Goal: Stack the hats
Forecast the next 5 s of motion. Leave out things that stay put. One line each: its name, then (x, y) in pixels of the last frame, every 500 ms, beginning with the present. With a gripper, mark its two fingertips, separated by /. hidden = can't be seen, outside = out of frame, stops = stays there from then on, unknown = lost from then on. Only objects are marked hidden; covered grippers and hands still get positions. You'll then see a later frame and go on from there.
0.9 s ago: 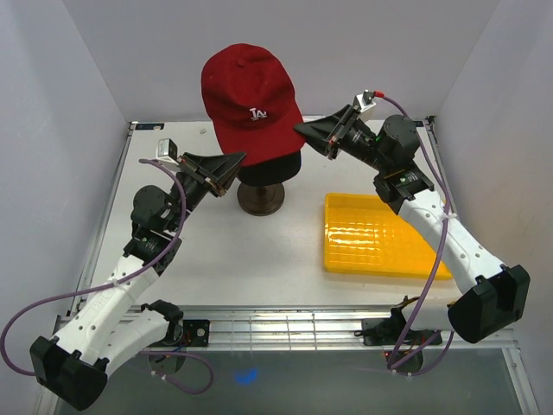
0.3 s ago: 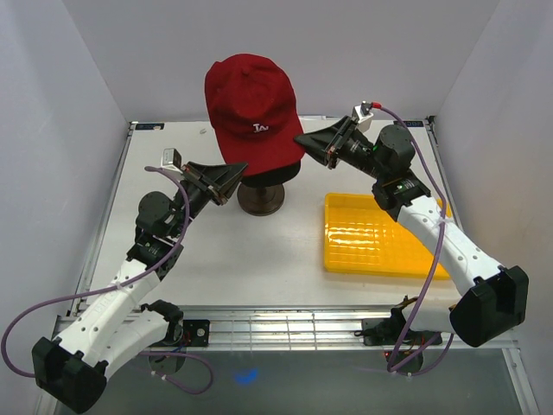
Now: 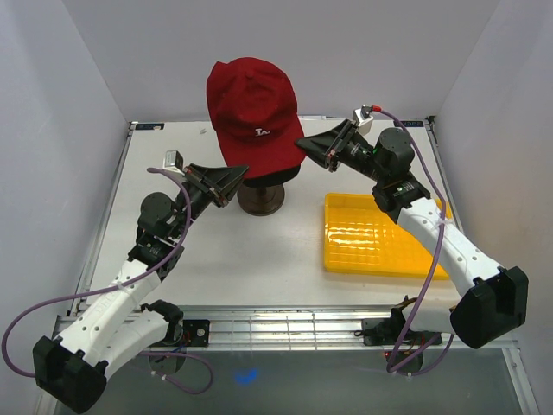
robot's left gripper: (249, 168)/(248, 167) (249, 173)/(249, 172) (249, 175)/(249, 173) (249, 185)/(248, 178) (245, 180)/(245, 173) (230, 146)/(232, 141) (191, 12)/(204, 9) (227, 42)/(240, 44) (226, 50)/(236, 52) (228, 58)/(237, 59) (225, 58)/(234, 58)
robot's right gripper: (297, 141)/(297, 142) (297, 145)/(297, 147) (297, 146)/(297, 147) (299, 142)/(300, 146) (300, 143)/(304, 152) (301, 142)/(306, 154) (303, 135)/(311, 149) stops

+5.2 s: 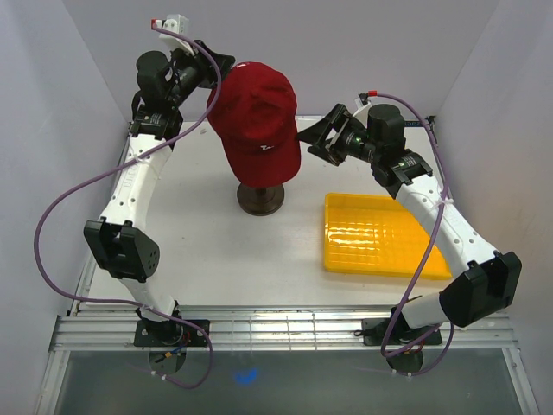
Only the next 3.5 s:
robot's left gripper: (222, 58)/(232, 58) (211, 38)/(226, 38) (207, 36)/(221, 37) (229, 70)/(237, 73) (226, 68)/(235, 70) (219, 62)/(232, 64) (178, 43)/(196, 41) (163, 136)/(178, 131)
robot's right gripper: (297, 135)/(308, 148) (298, 135)/(310, 148) (304, 133)/(316, 146) (304, 134)/(317, 147) (303, 135)/(316, 148) (303, 135)/(316, 148) (307, 135)/(320, 148) (328, 145)/(345, 154)

